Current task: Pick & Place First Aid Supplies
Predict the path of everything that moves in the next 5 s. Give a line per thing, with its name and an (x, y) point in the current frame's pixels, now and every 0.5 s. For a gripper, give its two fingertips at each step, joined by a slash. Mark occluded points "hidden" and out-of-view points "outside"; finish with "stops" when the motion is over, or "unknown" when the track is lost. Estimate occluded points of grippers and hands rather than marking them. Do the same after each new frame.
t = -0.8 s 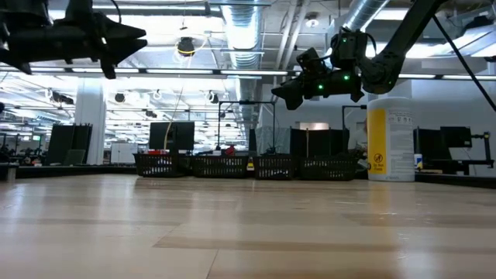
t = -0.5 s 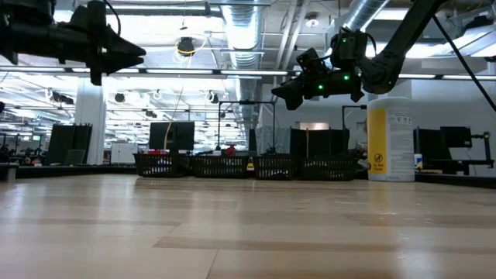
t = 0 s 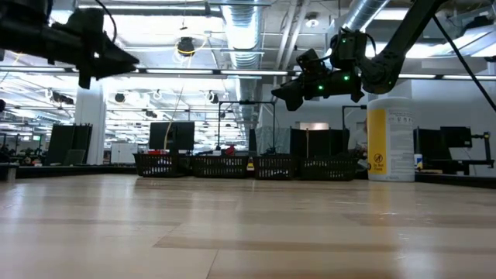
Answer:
robot's left gripper: (136, 70)/(139, 64) (142, 78)/(143, 71) (139, 83)/(139, 76) (137, 101)/(137, 96) (138, 100)/(137, 95) (137, 112)/(137, 108) (136, 109)/(134, 104) (137, 116)/(135, 111) (135, 128)/(133, 124) (134, 133)/(132, 130) (136, 125)/(134, 121)
robot's right gripper: (273, 93)/(281, 87) (273, 94)/(282, 88) (267, 104)/(275, 99) (315, 68)/(318, 73) (394, 34)/(378, 52) (428, 29)/(403, 51) (419, 47)/(396, 66) (410, 62)/(390, 79) stops

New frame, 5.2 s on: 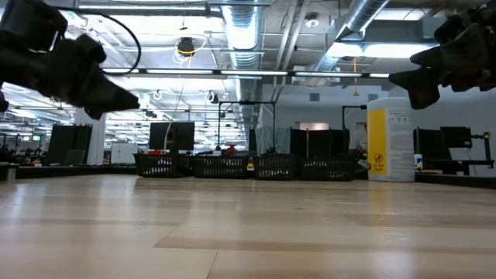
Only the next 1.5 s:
robot's left gripper: (138, 108)/(136, 103) (140, 86)/(138, 80) stops

